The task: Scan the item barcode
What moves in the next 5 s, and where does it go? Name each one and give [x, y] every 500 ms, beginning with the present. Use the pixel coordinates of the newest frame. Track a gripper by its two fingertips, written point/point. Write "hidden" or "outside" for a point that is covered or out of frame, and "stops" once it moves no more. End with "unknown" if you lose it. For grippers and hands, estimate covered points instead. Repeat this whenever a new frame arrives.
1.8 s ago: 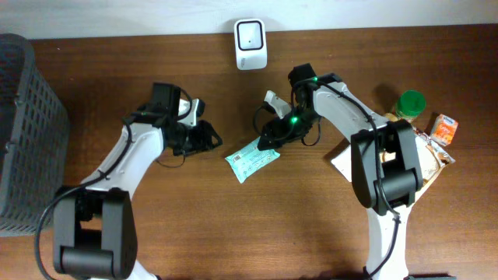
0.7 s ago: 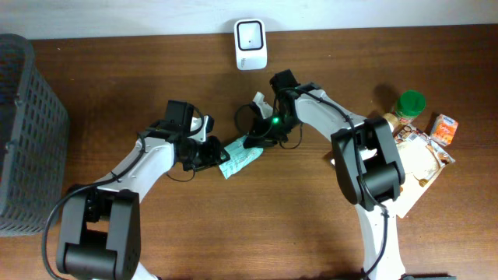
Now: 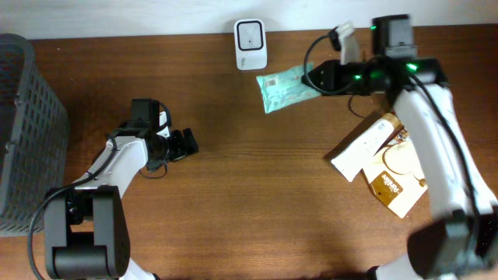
teal wipes packet: [289, 89] [289, 72] hidden [253, 14] [253, 19] [254, 18] [252, 14] [255, 26] [294, 99] [332, 172] [340, 187]
robot's right gripper: [306, 80]/[306, 80] [312, 71]/[312, 71] [281, 1]/[281, 1] [256, 11]/[256, 11] [250, 19]/[250, 19] [256, 18]/[256, 18] [254, 17]/[254, 17] outside [354, 58]/[354, 58] [409, 116]/[415, 119] [364, 127]/[365, 127]

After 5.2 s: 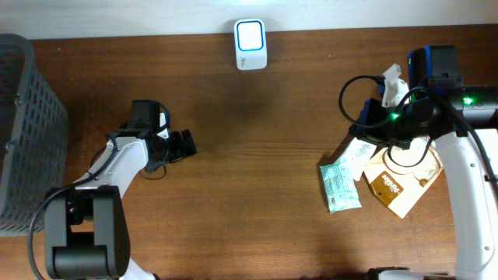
robot's left gripper: [161, 160]/[191, 146] [161, 160]/[191, 146] [161, 160]/[191, 146] [161, 160]/[191, 146] [161, 160]/[191, 146] [161, 160]/[191, 146] [160, 160]/[191, 146] [161, 160]/[191, 146] [160, 160]/[191, 146] [125, 120]/[168, 116] [125, 164]/[170, 172]
robot's right gripper: [354, 131]/[354, 131] [346, 139]/[346, 140] [356, 138]/[357, 138] [372, 173]/[393, 173] [369, 186]/[416, 181] [368, 154]/[422, 138] [339, 168]/[382, 154] [332, 176]/[371, 162] stops

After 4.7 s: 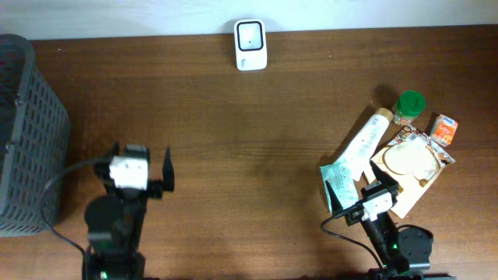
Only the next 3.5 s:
robot's left gripper: [120, 144]/[167, 149] [130, 172]/[172, 182] [133, 173]/[174, 184] stops

